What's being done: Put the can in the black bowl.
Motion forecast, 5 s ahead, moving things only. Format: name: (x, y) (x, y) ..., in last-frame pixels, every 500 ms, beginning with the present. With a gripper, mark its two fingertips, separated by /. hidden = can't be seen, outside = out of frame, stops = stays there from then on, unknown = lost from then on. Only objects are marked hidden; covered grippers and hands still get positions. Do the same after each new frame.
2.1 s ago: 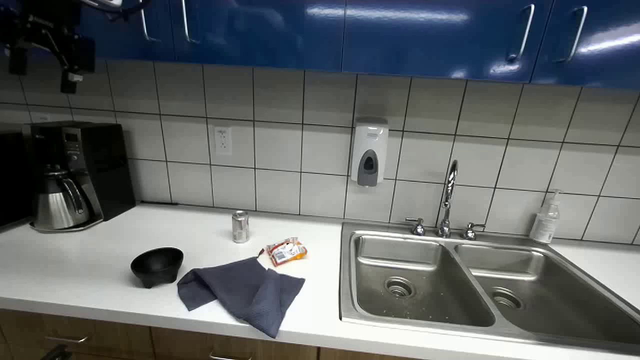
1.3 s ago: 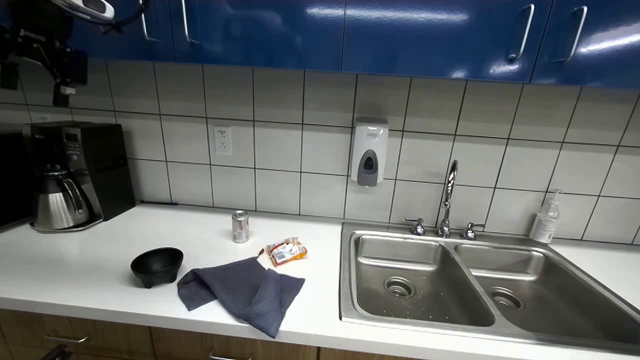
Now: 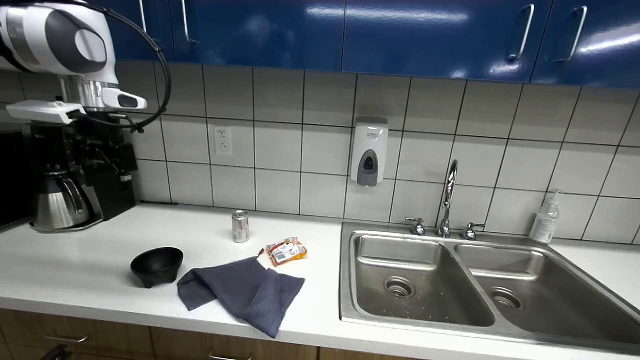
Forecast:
gripper: (126, 191)/(94, 186) (153, 214)/(127, 210) (176, 224)/(155, 219) (201, 221)/(182, 217) (223, 224)/(208, 219) (232, 226)/(218, 220) (236, 224)/(223, 218) (240, 224)/(227, 218) (242, 224)/(230, 219) stops

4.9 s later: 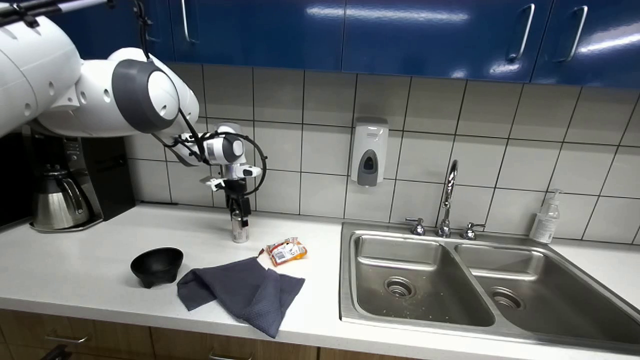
silver soda can: (240, 226) (240, 226) (240, 226) (240, 226) (241, 227) (239, 218) (236, 208) (231, 201) (213, 207) (195, 215) (182, 219)
gripper: (246, 227)/(235, 222) (246, 227)/(234, 223) (245, 227)/(234, 223) (246, 228)/(234, 223) (245, 228)/(237, 224) (247, 223)/(240, 219) (247, 210)/(240, 205) (234, 204)/(227, 198) (216, 209)/(207, 204) (200, 217)/(189, 212) (189, 222)/(176, 217)

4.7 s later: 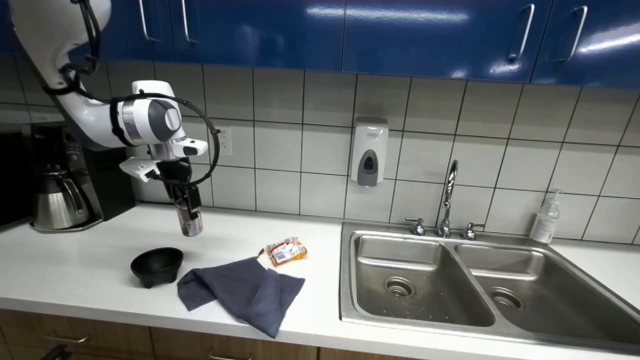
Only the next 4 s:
silver soda can: (189, 217) (175, 221) (164, 228) (155, 236) (152, 246) (153, 253) (155, 255) stops
gripper: (195, 219)/(183, 214) (182, 224)/(169, 219) (170, 230)/(157, 226) (163, 237)/(149, 233) (157, 249)/(143, 246) (161, 252)/(148, 249) (162, 255)/(150, 252) (167, 252)/(150, 248) (171, 238)/(153, 233)

